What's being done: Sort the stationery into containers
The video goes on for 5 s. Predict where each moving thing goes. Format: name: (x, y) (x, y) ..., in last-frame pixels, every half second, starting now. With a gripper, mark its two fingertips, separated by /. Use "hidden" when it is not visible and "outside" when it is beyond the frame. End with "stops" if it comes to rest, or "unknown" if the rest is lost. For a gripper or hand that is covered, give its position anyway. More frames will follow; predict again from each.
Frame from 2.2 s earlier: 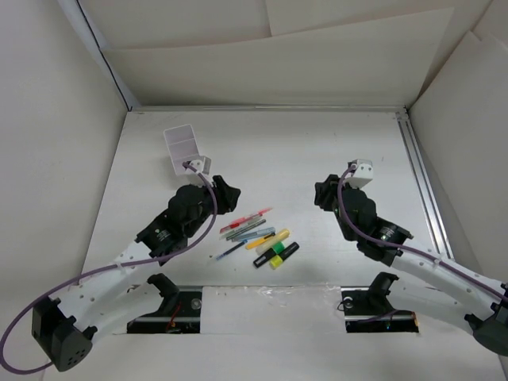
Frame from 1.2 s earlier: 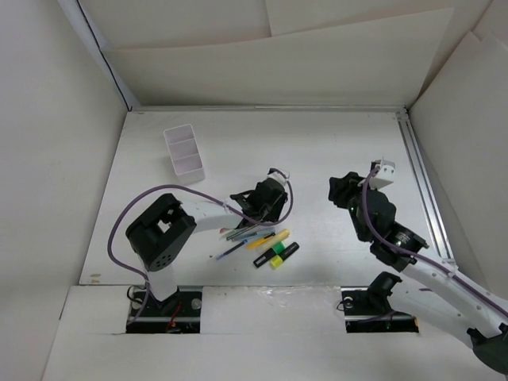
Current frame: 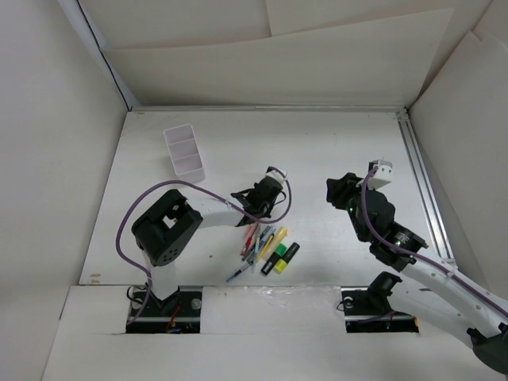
orange-pink pen: (253, 223) (245, 203) hidden hidden hidden hidden hidden hidden hidden (175, 142) (175, 142)
robot's left gripper: (263, 204)/(266, 205) (250, 185)/(252, 186) (216, 123)/(219, 122) (166, 94)/(169, 93) (166, 95)/(169, 94) (167, 94)/(170, 93) (166, 96)/(169, 94) (166, 106)/(170, 105) (161, 104)/(169, 99) (236, 130)/(240, 129) (254, 215)/(262, 215)
robot's right gripper: (329, 179)/(339, 181) (326, 180)/(337, 182) (325, 181)/(335, 182) (325, 181)/(335, 182) (322, 181)/(332, 183) (320, 182)/(330, 183) (319, 182)/(329, 182) (319, 181)/(329, 182) (320, 181)/(330, 181) (325, 181)/(325, 181) (322, 181)/(330, 181)

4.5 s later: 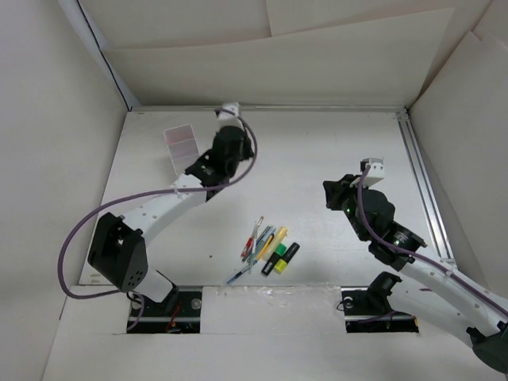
robot's left gripper: (245, 141)/(249, 140) (256, 216)/(264, 217) (257, 222)/(264, 222) (254, 227)/(260, 227) (255, 227)/(258, 227) (257, 203)/(260, 203) (200, 126)/(202, 124) (160, 93)/(162, 91) (157, 96)/(159, 94) (158, 104)/(160, 102) (161, 117)/(170, 112)
robot's right gripper: (325, 181)/(325, 181) (322, 181)/(330, 181) (320, 182)/(329, 182) (319, 183)/(327, 183) stops

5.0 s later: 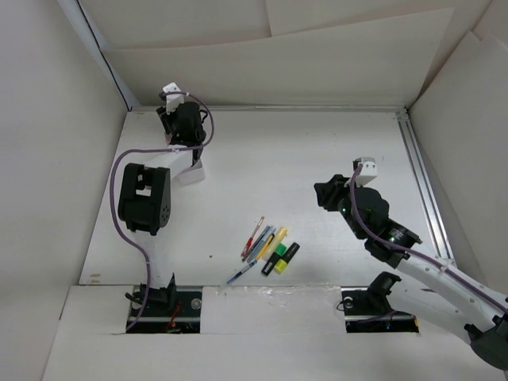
red pen: (252, 237) (252, 237) (252, 237) (252, 237) (252, 236) (251, 233) (228, 182) hidden hidden hidden hidden
blue pen: (240, 273) (240, 273) (240, 273) (240, 273) (240, 274) (244, 281) stops
robot's left gripper: (161, 117)/(170, 112) (163, 94)/(166, 91) (256, 192)/(260, 192) (262, 216)/(268, 218) (260, 219)/(267, 220) (259, 215)/(261, 216) (232, 160)/(235, 159) (179, 100)/(181, 98) (159, 94)/(161, 92) (153, 102)/(156, 101) (155, 108)/(157, 106)

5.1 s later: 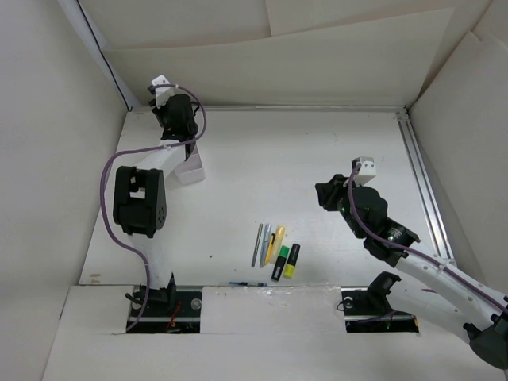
blue pen: (245, 283) (245, 283) (245, 283) (245, 283) (245, 283) (245, 283) (243, 282) (241, 258) (235, 188) (207, 130) (193, 122)
robot's left gripper: (155, 110)/(160, 107) (156, 100)/(160, 97) (189, 154)/(191, 153) (184, 182)/(189, 179) (159, 161)/(166, 157) (157, 161)/(165, 157) (155, 163)/(164, 158) (153, 164)/(162, 159) (149, 178)/(158, 174) (163, 193)/(171, 188) (167, 192)/(175, 187)
robot's right gripper: (317, 184)/(323, 184) (319, 184)/(319, 184) (280, 208)/(280, 208) (255, 237)/(255, 237) (219, 282)/(221, 272) (225, 283)/(228, 272) (225, 278)/(226, 275) (215, 265)/(215, 264) (221, 180)/(222, 179) (190, 106)/(191, 105) (189, 109)/(190, 109)

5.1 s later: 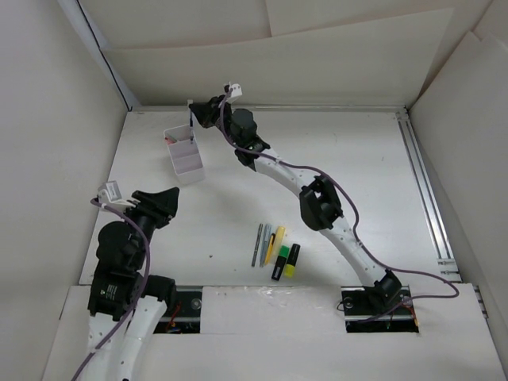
blue pen: (191, 121) (191, 117) (193, 116) (196, 117) (196, 118) (193, 126) (185, 136) stops
robot's left gripper: (168, 192)/(177, 187) (174, 188)/(182, 183) (177, 190)/(185, 184) (179, 190)/(186, 185) (180, 192)/(187, 186) (181, 192)/(188, 187) (180, 192)/(188, 186) (178, 190)/(186, 185) (229, 209)/(232, 208) (257, 220)/(263, 220) (257, 225)/(262, 225)
robot's right gripper: (190, 106)/(191, 105) (198, 93)/(199, 92) (197, 103)/(198, 103) (201, 101)/(202, 101) (201, 103)/(202, 103) (200, 109)/(203, 108) (195, 119)/(204, 117) (197, 100)/(208, 96) (288, 138)/(288, 138) (308, 182)/(314, 182) (309, 192)/(316, 191)

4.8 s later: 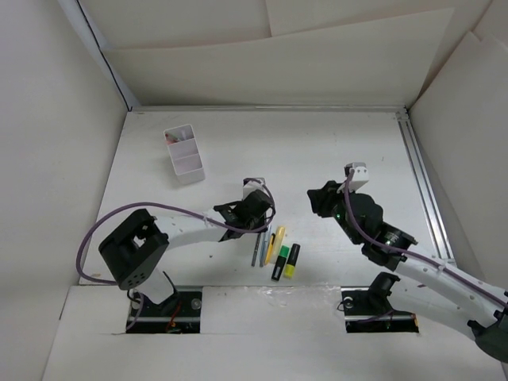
dark grey pen: (257, 245) (258, 245) (254, 242) (223, 178) (184, 112) (167, 111) hidden hidden hidden hidden (175, 138)
robot's left gripper: (259, 223)/(265, 223) (257, 226)/(262, 226) (257, 225)/(259, 225) (233, 148)/(235, 147) (156, 86)/(158, 84) (147, 95)/(149, 93) (153, 103)/(155, 102) (155, 114)/(158, 112) (160, 112)/(168, 107) (207, 95)/(210, 94) (260, 211)/(263, 211)
robot's right gripper: (309, 190)/(315, 190) (309, 193)/(316, 193) (311, 192)/(317, 192) (314, 194)/(321, 194) (312, 195)/(319, 195) (311, 195)/(318, 194) (310, 196)/(317, 195) (308, 196)/(315, 195) (309, 195)/(316, 194) (315, 195)/(315, 195) (320, 196)/(320, 196)

